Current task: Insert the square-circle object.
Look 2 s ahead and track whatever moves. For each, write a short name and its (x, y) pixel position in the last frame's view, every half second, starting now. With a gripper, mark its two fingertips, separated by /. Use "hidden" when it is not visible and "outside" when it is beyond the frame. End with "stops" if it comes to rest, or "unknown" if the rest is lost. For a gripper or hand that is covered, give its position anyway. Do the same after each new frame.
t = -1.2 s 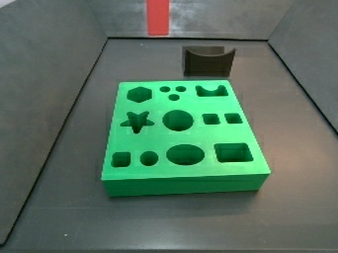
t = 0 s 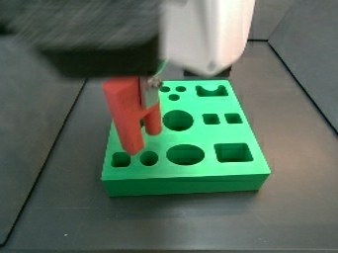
red square-circle peg: (133, 107) (127, 115) (125, 118) (123, 125) (121, 133)
robot gripper: (151, 107)/(128, 105) (140, 119)/(126, 108) (128, 124)/(126, 111) (122, 131)/(125, 118) (120, 138)/(123, 125)

